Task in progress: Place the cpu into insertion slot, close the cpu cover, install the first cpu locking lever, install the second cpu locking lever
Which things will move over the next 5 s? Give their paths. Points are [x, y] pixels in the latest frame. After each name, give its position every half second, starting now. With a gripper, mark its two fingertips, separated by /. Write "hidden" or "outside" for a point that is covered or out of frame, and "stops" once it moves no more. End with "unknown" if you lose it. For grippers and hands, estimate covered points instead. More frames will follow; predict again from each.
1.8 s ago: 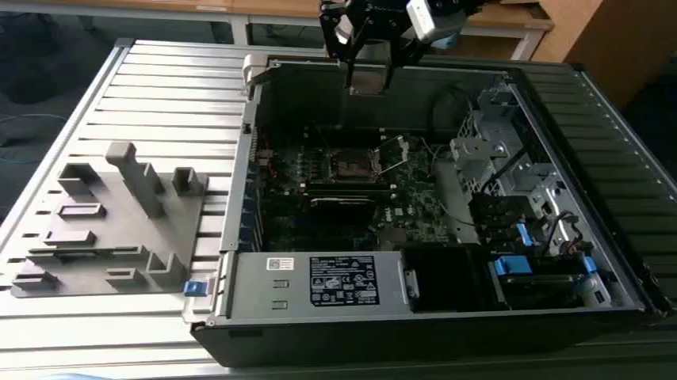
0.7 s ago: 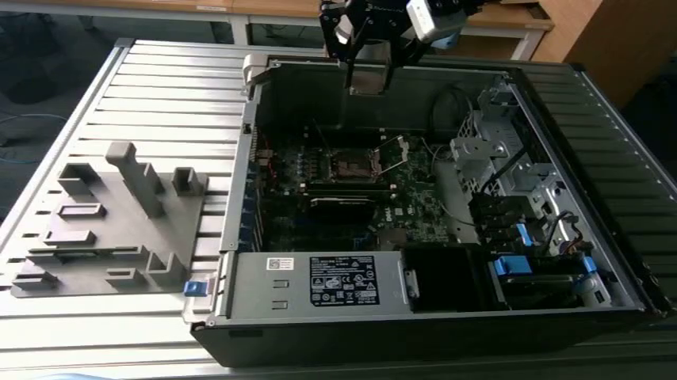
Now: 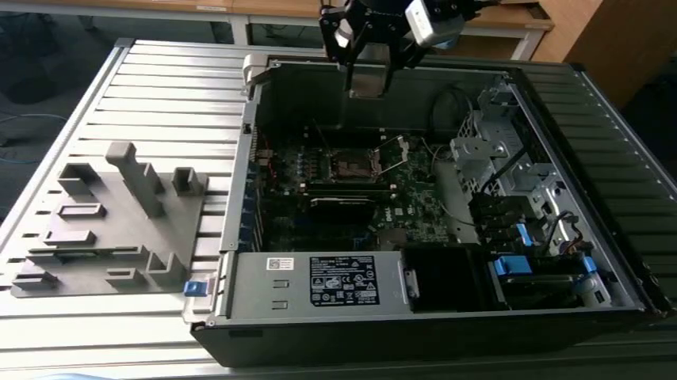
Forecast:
silver square CPU: [366, 85] [365, 90] [365, 95] [365, 95] [365, 96] [364, 98] stops
gripper: [381, 92]/[351, 91] [380, 96]/[350, 95] [380, 99]/[350, 98] [379, 99]/[350, 98] [379, 101]/[350, 100] [379, 103]/[350, 102] stops

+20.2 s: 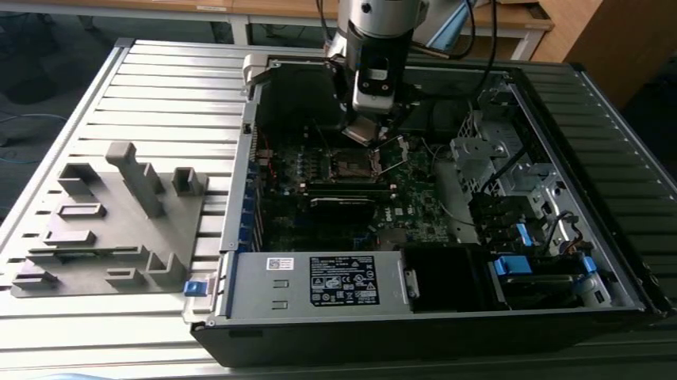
gripper: [378, 137]/[355, 125] [378, 140]/[356, 126] [378, 143]/[358, 128] [377, 146]/[359, 130] [376, 148]/[360, 131] [376, 151]/[362, 133] stops

